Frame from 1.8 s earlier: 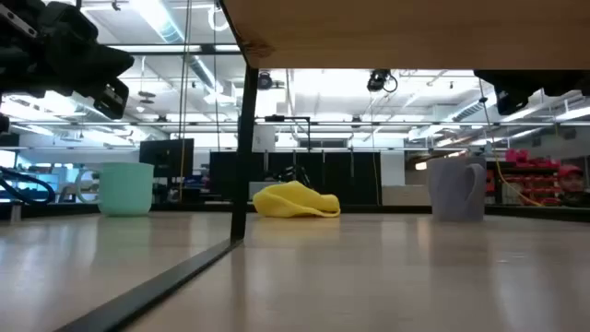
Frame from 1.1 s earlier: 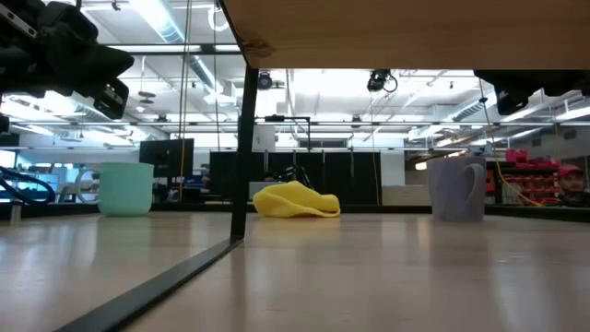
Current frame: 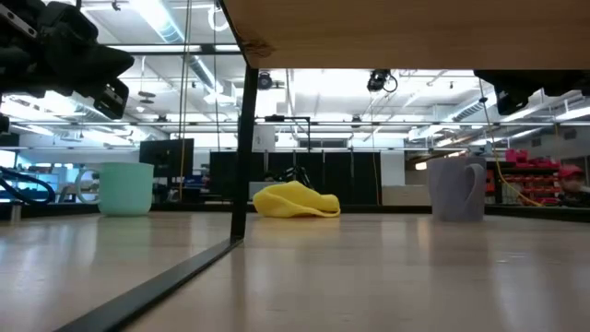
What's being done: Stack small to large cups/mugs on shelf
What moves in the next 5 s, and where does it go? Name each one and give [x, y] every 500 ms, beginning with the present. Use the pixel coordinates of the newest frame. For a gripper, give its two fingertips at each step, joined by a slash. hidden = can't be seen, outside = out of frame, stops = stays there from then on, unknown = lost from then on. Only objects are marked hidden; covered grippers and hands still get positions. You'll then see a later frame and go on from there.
robot's left gripper: [131, 65]/[127, 61] [131, 65]/[128, 62] [131, 54]/[128, 51] outside outside outside outside outside outside outside outside
robot's right gripper: [479, 69]/[473, 75] [479, 69]/[473, 74] [479, 69]/[473, 75] [478, 30]/[472, 38] outside outside outside outside outside/[497, 9] outside/[460, 11] outside

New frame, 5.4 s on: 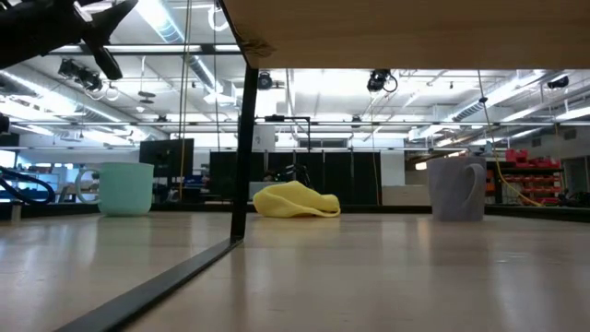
grey-lilac mug: [457, 188] [457, 188] [457, 188] [455, 188] [454, 187] [445, 179] [425, 62] hidden hidden hidden hidden
robot's left gripper: outside [144, 10]/outside [147, 16]/[141, 5] [147, 18]/[142, 8] [147, 18]/[143, 9] [149, 22]/[146, 14] [150, 24]/[147, 19] [150, 27]/[148, 22] [150, 27]/[149, 24] [152, 31]/[151, 28] [152, 33]/[151, 31]
robot's right gripper: [433, 35]/[441, 43] [469, 109]/[479, 111] [475, 160]/[487, 161] [464, 171]/[477, 172] [468, 178]/[473, 178] [462, 163]/[462, 163] [449, 51]/[450, 52] outside outside outside outside

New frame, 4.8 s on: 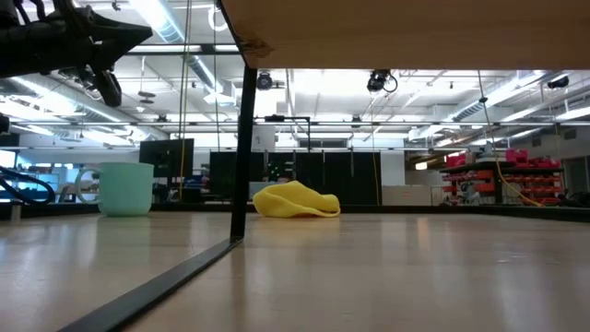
robot's left gripper: [152, 33]/[151, 31] [152, 34]/[151, 31] [152, 34]/[151, 30] [153, 34]/[151, 30] [153, 35]/[151, 29] [153, 35]/[151, 29] [153, 35]/[151, 29] [153, 35]/[151, 29] [153, 36]/[152, 30] [144, 14]/[143, 10] [113, 57]/[115, 57]

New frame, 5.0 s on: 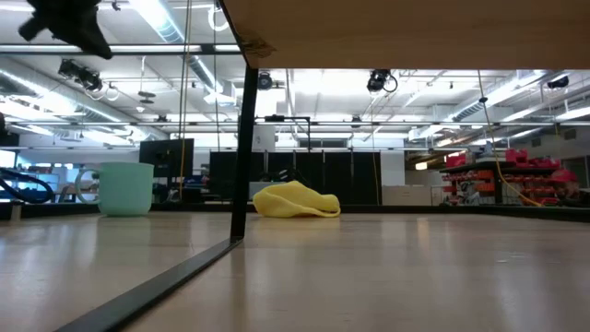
mint green mug: [122, 189] [122, 189] [122, 189] [122, 189] [122, 189] [122, 189] [124, 188] [155, 181] [222, 142] [276, 122] [319, 121]
robot's left gripper: [113, 57]/[115, 57] [150, 81]/[152, 80] [128, 144]/[133, 142] [130, 156]/[142, 154] [127, 162]/[138, 161] [124, 166]/[134, 167] [120, 173]/[128, 174] [132, 174]/[134, 174] [209, 119]/[209, 119] [266, 102]/[266, 102] [295, 111]/[296, 110]
robot's right gripper: outside outside outside outside outside outside outside outside outside outside [490, 14]/[490, 15]

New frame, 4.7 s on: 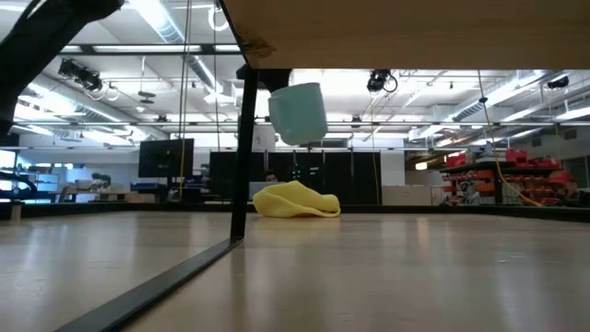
mint green mug: [298, 113] [332, 126] [358, 147] [367, 168] [381, 173] [401, 181] [406, 180] [415, 182] [418, 186] stops
robot's left gripper: [281, 103]/[281, 103] [306, 120]/[307, 119] [335, 135]/[336, 134] [337, 152]/[338, 152] [345, 158]/[346, 157] [360, 173]/[361, 173] [371, 165]/[375, 163] [379, 161]/[387, 157] [374, 152]/[385, 144] [281, 91]/[286, 88] [205, 74]/[209, 72]
robot's right gripper: outside [500, 36]/[501, 37] [500, 60]/[505, 62] [500, 58]/[505, 60] [493, 58]/[498, 60] [490, 57]/[495, 59] [489, 56]/[494, 59] [489, 56]/[494, 59] [484, 55]/[489, 57] [451, 55]/[456, 60] [429, 90]/[435, 96]

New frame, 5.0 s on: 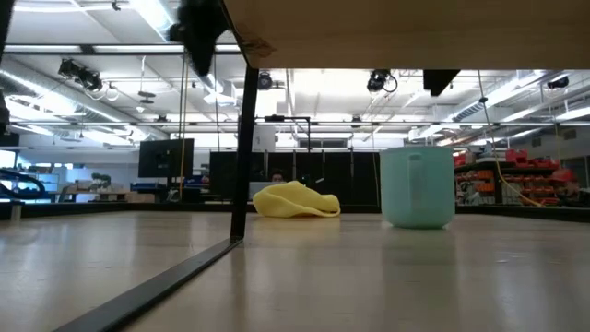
mint green mug: [418, 186] [418, 186] [419, 186] [419, 186] [416, 173] [411, 152] hidden hidden hidden hidden hidden
robot's left gripper: [205, 74]/[209, 72] [152, 119]/[156, 117] [149, 136]/[153, 133] [158, 134]/[163, 131] [163, 133]/[168, 130] [173, 130]/[177, 128] stops
robot's right gripper: [429, 90]/[435, 96] [422, 134]/[427, 136] [415, 148]/[419, 150] [426, 171]/[430, 172] [420, 171]/[420, 171] [403, 81]/[403, 81] outside outside outside outside outside

